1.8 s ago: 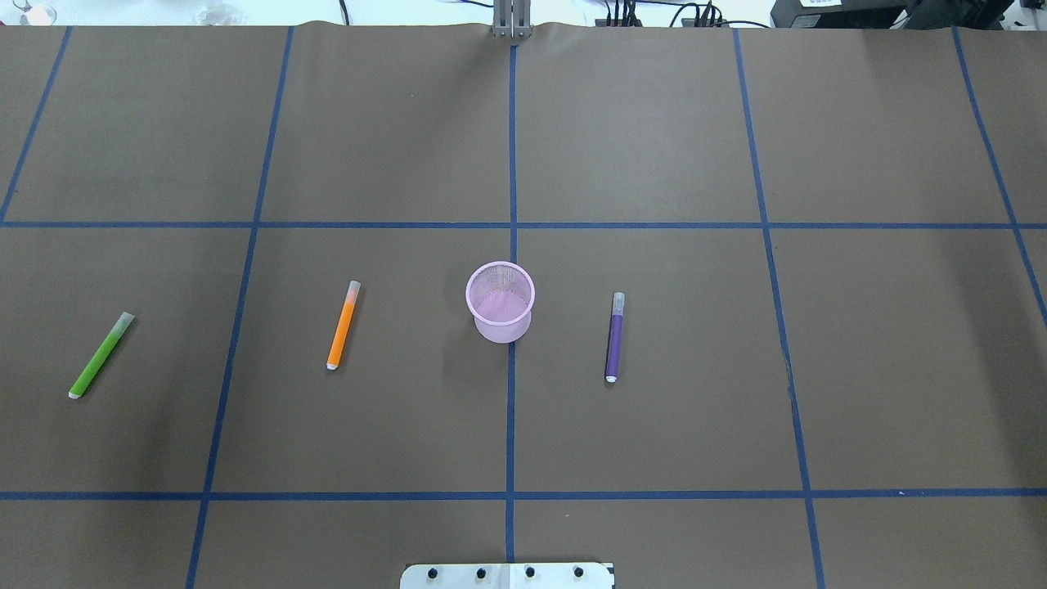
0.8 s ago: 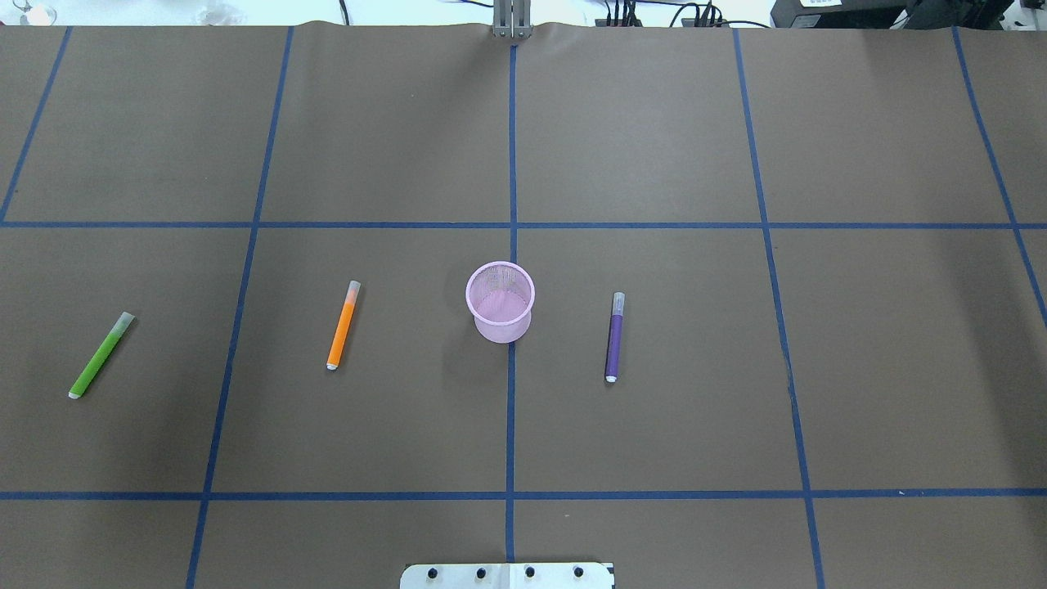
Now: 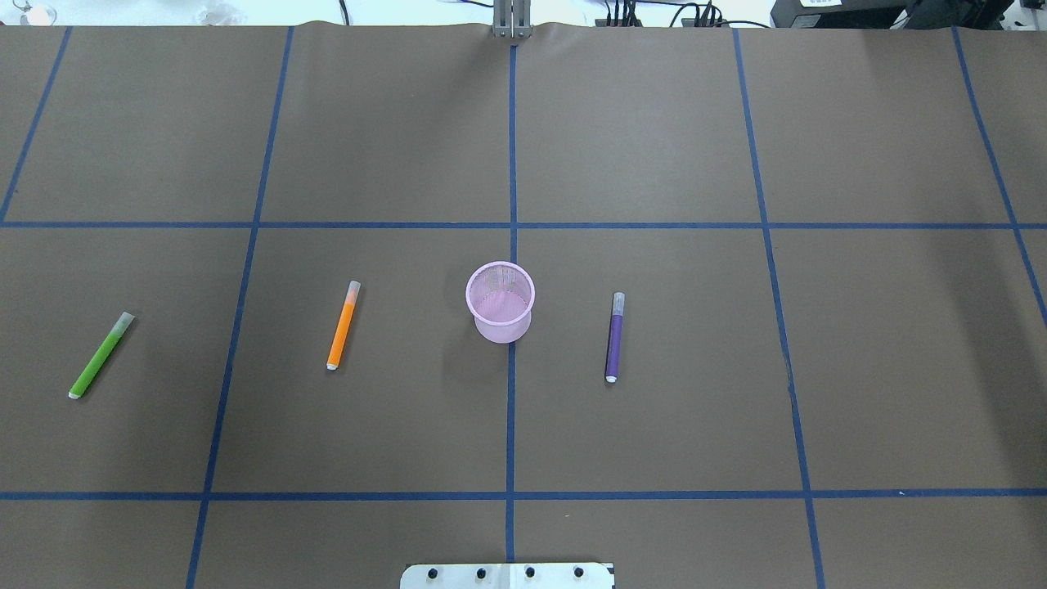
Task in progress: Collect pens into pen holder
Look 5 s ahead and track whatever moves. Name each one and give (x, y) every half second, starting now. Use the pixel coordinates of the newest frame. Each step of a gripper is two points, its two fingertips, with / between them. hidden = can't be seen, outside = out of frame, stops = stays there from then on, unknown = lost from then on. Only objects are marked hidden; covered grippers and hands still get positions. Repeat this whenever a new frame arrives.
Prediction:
green pen: (101, 355) (101, 355) (101, 355) (101, 355) (101, 355) (101, 355) (101, 355) (98, 355) (102, 341) (111, 319) (161, 241)
robot's left gripper: outside (42, 258)/(101, 274) (80, 289)/(134, 306) (88, 304)/(139, 321) (81, 319)/(129, 336) (90, 327)/(131, 342) (96, 331)/(128, 342) (102, 338)/(122, 345) (97, 347)/(106, 351) (114, 318)/(123, 322) (169, 226)/(179, 229)

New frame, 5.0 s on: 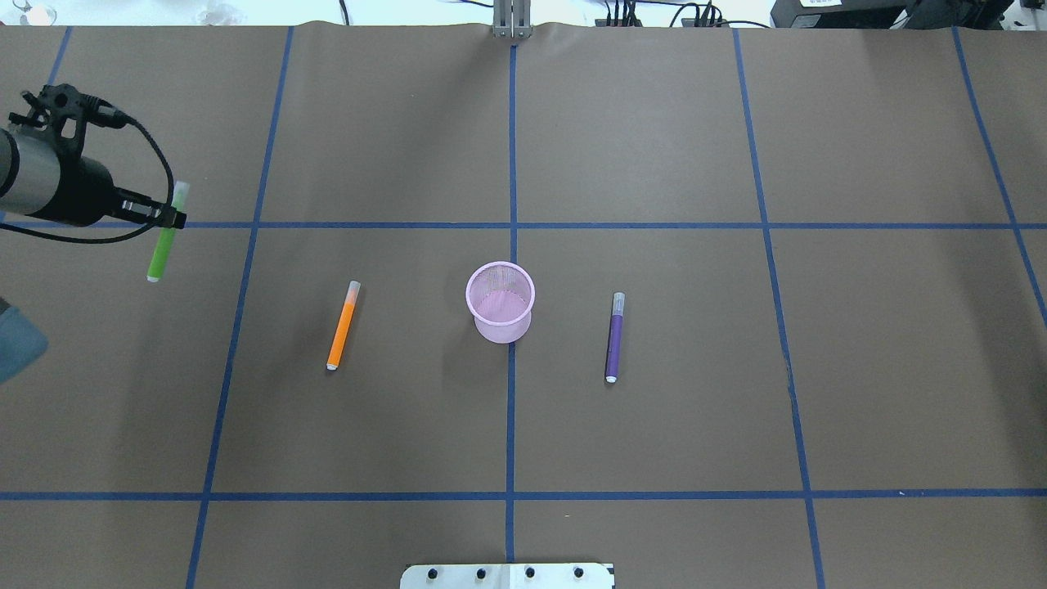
green pen: (167, 232) (256, 129) (317, 69) (331, 67) (342, 65) (342, 65) (342, 66) (342, 67) (342, 67) (350, 74) (410, 121)
robot's left gripper: (177, 216)/(187, 219) (265, 106)/(276, 107) (322, 53)/(333, 54) (342, 51)/(353, 52) (343, 51)/(355, 52) (343, 51)/(355, 52) (343, 52)/(354, 53) (343, 52)/(354, 53) (342, 52)/(354, 54) (345, 55)/(357, 56) (426, 114)/(437, 117)

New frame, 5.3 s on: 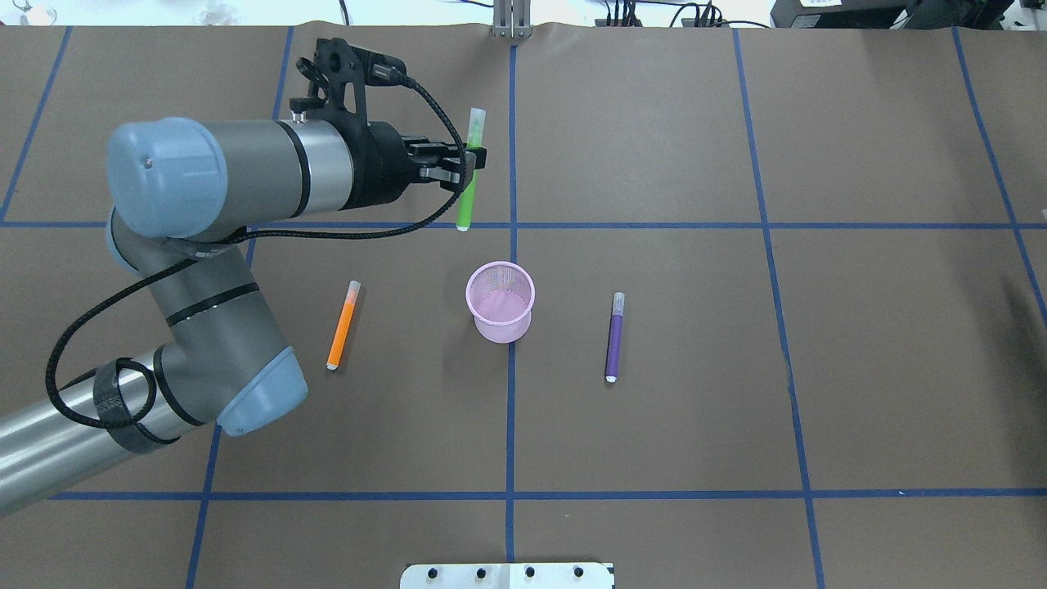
green pen: (471, 169) (506, 209) (510, 234) (508, 253) (508, 269) (508, 289) (502, 296) stops
yellow pen: hidden (1045, 220) (1038, 204) (1030, 196) (1027, 189) (1024, 182) (1009, 155) (966, 123) (856, 129) (776, 149) (710, 168)
robot's left gripper: (475, 153)/(485, 157) (512, 195)/(522, 199) (515, 217)/(525, 222) (508, 246)/(518, 251) (512, 261)/(521, 266) (513, 260)/(532, 270) (493, 240)/(544, 268) (409, 204)/(467, 228) (341, 214)/(404, 227) (317, 249)/(378, 256) (318, 281)/(372, 287)
robot's right gripper: outside (1037, 205)/(1045, 201) (1016, 184)/(1023, 180) (1012, 178)/(1019, 174) (1008, 170)/(1015, 166) (1006, 167)/(1013, 163) (993, 137)/(1000, 132) (957, 99)/(964, 94) (838, 107)/(847, 103) (758, 130)/(767, 126) (698, 151)/(707, 146)

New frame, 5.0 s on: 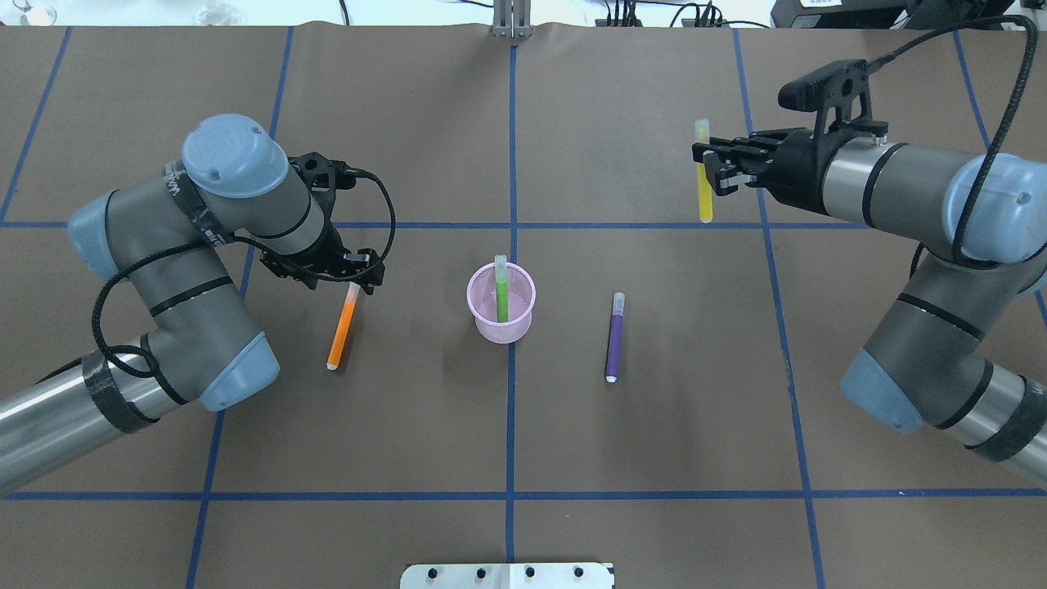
orange pen: (344, 326) (344, 326) (344, 326) (344, 326) (344, 326) (344, 326) (343, 326) (340, 321) (334, 311) (330, 303) (329, 300)
yellow pen: (703, 170) (657, 191) (606, 213) (550, 232) (517, 223) (499, 214) (497, 216) (495, 223) (491, 238) (488, 254) (492, 276)
robot's left gripper: (319, 284)/(372, 289) (326, 297)/(371, 303) (329, 304)/(369, 309) (329, 305)/(369, 310) (328, 306)/(368, 311) (331, 308)/(367, 312) (337, 311)/(359, 314) (344, 311)/(354, 312) (338, 300)/(348, 301) (330, 288)/(341, 289) (329, 286)/(340, 287)
robot's right gripper: (693, 152)/(702, 147) (646, 170)/(656, 165) (592, 195)/(602, 189) (534, 216)/(545, 211) (491, 198)/(502, 193) (484, 195)/(495, 191) (483, 197)/(494, 192) (482, 198)/(494, 193) (476, 213)/(487, 209) (474, 235)/(485, 230) (471, 249)/(486, 243)

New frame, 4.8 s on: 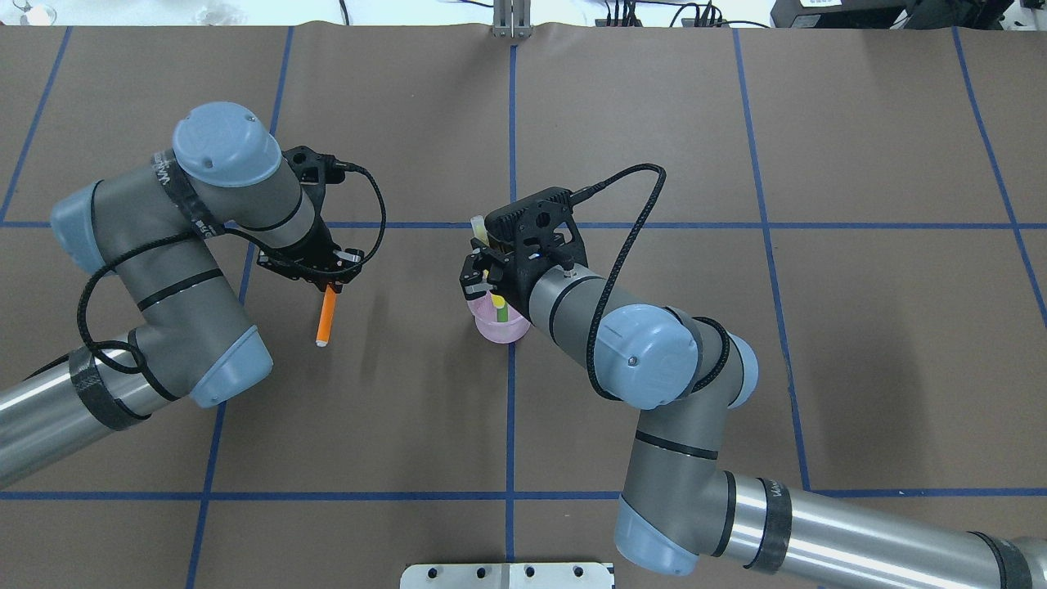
orange pen: (329, 301) (329, 298) (326, 255) (322, 220) (330, 192) (355, 168) (375, 149) stops
yellow pen: (489, 263) (495, 292) stops
robot's left gripper: (329, 287)/(340, 288) (329, 284)/(340, 285) (325, 240)/(336, 241) (319, 197)/(330, 198) (324, 177)/(335, 178) (359, 145)/(370, 147) (373, 133)/(385, 134) stops
robot's right gripper: (474, 244)/(485, 240) (461, 254)/(493, 241) (455, 265)/(517, 241) (527, 229)/(591, 219) (591, 229)/(657, 237) (615, 255)/(679, 269) (609, 279)/(671, 290) (595, 294)/(651, 302) (595, 305)/(644, 312) (597, 308)/(639, 314) (602, 312)/(635, 316)

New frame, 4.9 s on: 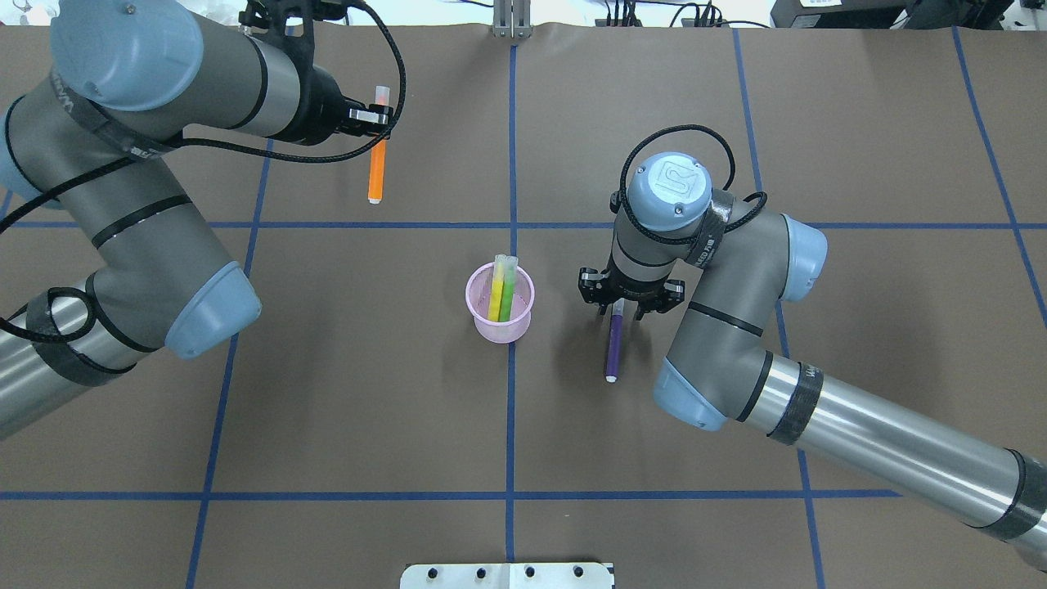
orange pen: (378, 144) (377, 143) (376, 140) (391, 134) (428, 136) (474, 163) (490, 216) (495, 248) (501, 269) (502, 280) (499, 294)
purple pen: (615, 337) (615, 337) (616, 334) (626, 304) (633, 278) (636, 261) (636, 253) (636, 247) (638, 242) (638, 239) (640, 227)
robot's left gripper: (377, 128)/(388, 130) (376, 127)/(387, 129) (374, 126)/(385, 128) (380, 124)/(392, 126) (429, 107)/(440, 110) (479, 142)/(489, 146) (491, 202)/(500, 207) (495, 233)/(504, 238) (502, 255)/(510, 260) (505, 262)/(515, 268) (488, 251)/(529, 276)
robot's right gripper: (601, 311)/(636, 316) (601, 316)/(631, 320) (610, 318)/(621, 319) (616, 292)/(627, 294) (630, 256)/(641, 259) (629, 239)/(640, 241) (629, 231)/(641, 234) (629, 225)/(641, 227) (631, 220)/(642, 222) (632, 216)/(643, 219) (629, 202)/(641, 203)

